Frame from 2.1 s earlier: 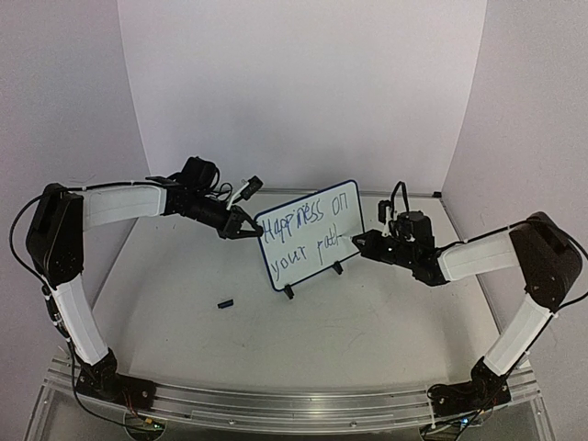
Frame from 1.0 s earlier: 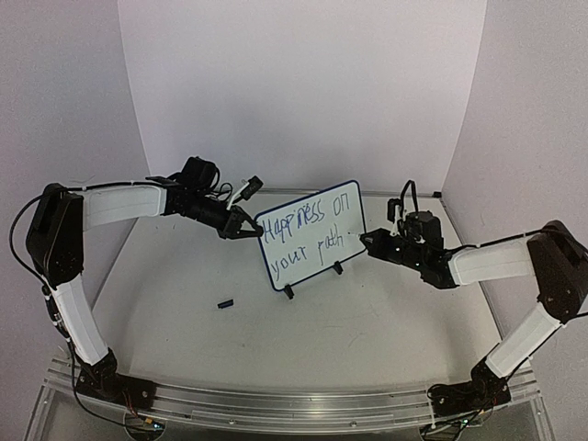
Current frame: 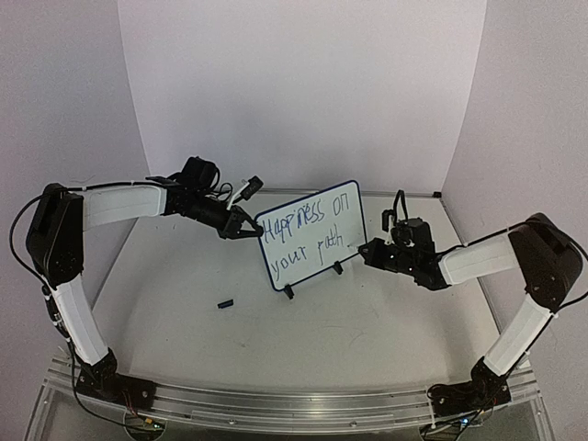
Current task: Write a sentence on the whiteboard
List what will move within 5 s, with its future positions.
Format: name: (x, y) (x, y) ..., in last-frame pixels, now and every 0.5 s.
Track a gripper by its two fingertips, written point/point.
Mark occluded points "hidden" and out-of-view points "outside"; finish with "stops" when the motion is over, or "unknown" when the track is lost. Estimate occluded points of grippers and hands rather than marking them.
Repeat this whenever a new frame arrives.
blue-framed whiteboard: (312, 234) (312, 234) (311, 235) (304, 239) (299, 241) stops
white marker pen: (364, 248) (374, 242) (395, 229) (400, 228) (405, 226) (405, 229) (399, 239) (397, 244) (399, 247) (400, 247) (403, 247)
left gripper: (263, 229)/(262, 234) (263, 229)/(262, 234) (262, 230)/(261, 235) (257, 237)/(256, 243) (250, 245)/(248, 251) (237, 264)/(236, 270) (238, 285)/(237, 291) (243, 297)/(242, 303) (248, 317)/(247, 322) (253, 318)/(251, 324) (254, 304)/(252, 310)
right gripper: (359, 245)/(358, 251) (370, 238)/(368, 244) (391, 225)/(389, 231) (397, 225)/(394, 230) (402, 222)/(400, 227) (402, 225)/(400, 230) (394, 236)/(392, 241) (392, 241)/(390, 246) (394, 243)/(392, 249) (396, 244)/(394, 250) (400, 244)/(398, 249)

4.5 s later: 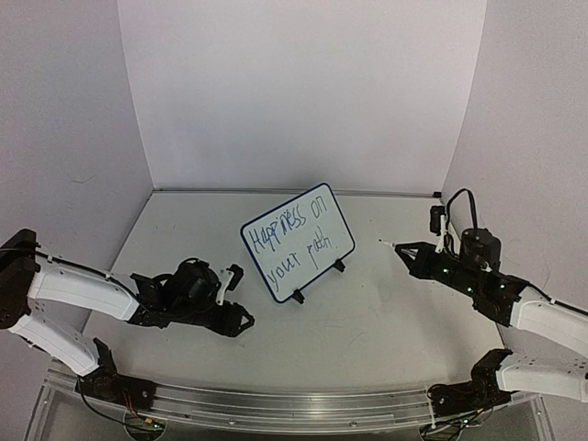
white marker pen: (401, 247) (404, 247) (404, 248) (404, 248) (404, 250) (404, 251) (405, 251) (405, 251) (390, 261) (365, 270) (344, 284)
blue marker cap: hidden hidden hidden hidden hidden hidden hidden hidden hidden (243, 322) (268, 315)
left gripper: (254, 318)/(252, 324) (254, 303)/(253, 309) (253, 303)/(251, 309) (252, 308)/(250, 313) (245, 321)/(243, 327) (236, 326)/(232, 333) (235, 327)/(231, 336) (235, 320)/(231, 331) (238, 321)/(235, 331) (245, 320)/(241, 328) (268, 315)/(265, 322)
right gripper: (396, 244)/(394, 250) (400, 244)/(398, 249) (401, 244)/(399, 250) (401, 245)/(399, 251) (401, 247)/(399, 253) (401, 248)/(399, 254) (401, 248)/(400, 254) (401, 248)/(400, 254) (386, 258)/(385, 263) (362, 268)/(362, 273) (342, 281)/(343, 287)

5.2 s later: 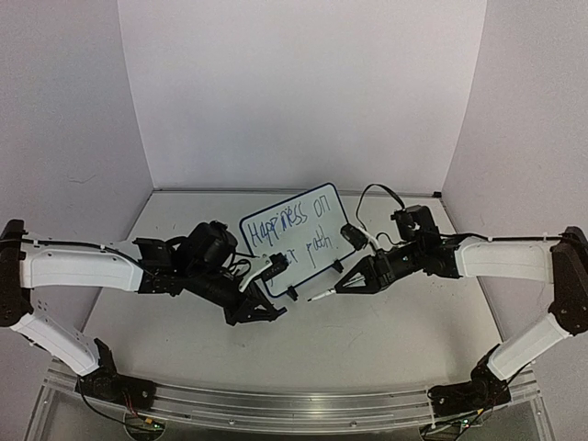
white marker pen: (336, 289) (325, 297) (323, 295) (320, 296) (318, 298) (316, 299) (314, 299) (316, 299) (317, 301) (312, 305) (308, 306)
blue marker cap: (279, 312) (284, 313) (284, 313) (285, 313) (285, 313) (286, 313) (289, 311) (292, 312) (295, 314) (289, 317) (285, 318)
left gripper: (278, 313)/(275, 320) (282, 313)/(279, 320) (282, 313)/(279, 320) (283, 313)/(279, 320) (283, 313)/(280, 320) (284, 313)/(281, 319) (287, 311)/(284, 318) (291, 311)/(287, 319) (295, 311)/(290, 319) (303, 297)/(301, 305) (307, 288)/(307, 296)
right gripper: (334, 287)/(336, 292) (323, 294)/(325, 300) (321, 292)/(323, 298) (319, 293)/(321, 299) (316, 294)/(319, 301) (314, 295)/(316, 301) (310, 297)/(313, 303) (310, 299)/(312, 305) (310, 302)/(312, 307) (306, 304)/(308, 310) (304, 304)/(306, 310)

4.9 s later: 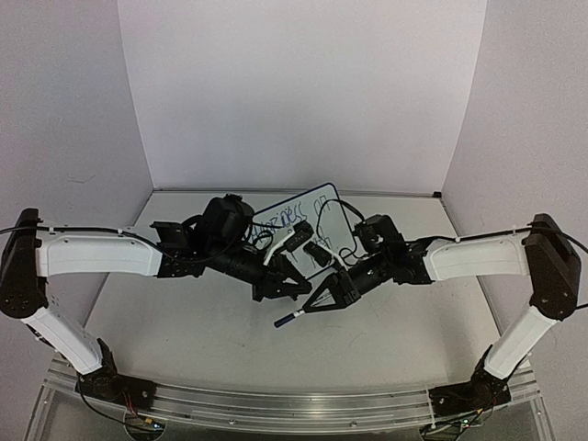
white marker pen: (307, 309) (317, 291) (317, 293) (318, 296) (316, 301) (311, 307) (312, 301) (326, 286) (369, 275) (380, 286) (380, 288)
blue marker cap: (284, 321) (293, 302) (294, 304) (294, 307) (293, 312) (289, 318) (290, 312) (304, 294) (350, 280) (361, 290) (362, 291)
left gripper: (311, 285)/(310, 292) (291, 309)/(292, 318) (297, 311)/(297, 321) (297, 305)/(298, 318) (296, 313)/(296, 324) (292, 319)/(292, 329) (291, 313)/(291, 323) (286, 298)/(287, 308) (249, 276)/(249, 282) (218, 254)/(218, 261) (176, 231)/(176, 243)
right gripper: (302, 307)/(305, 312) (311, 291)/(312, 297) (311, 293)/(313, 298) (311, 296)/(314, 301) (310, 301)/(313, 307) (305, 307)/(308, 312) (307, 300)/(309, 306) (320, 285)/(321, 290) (365, 268)/(375, 276) (391, 261)/(409, 272) (424, 231)/(432, 243)

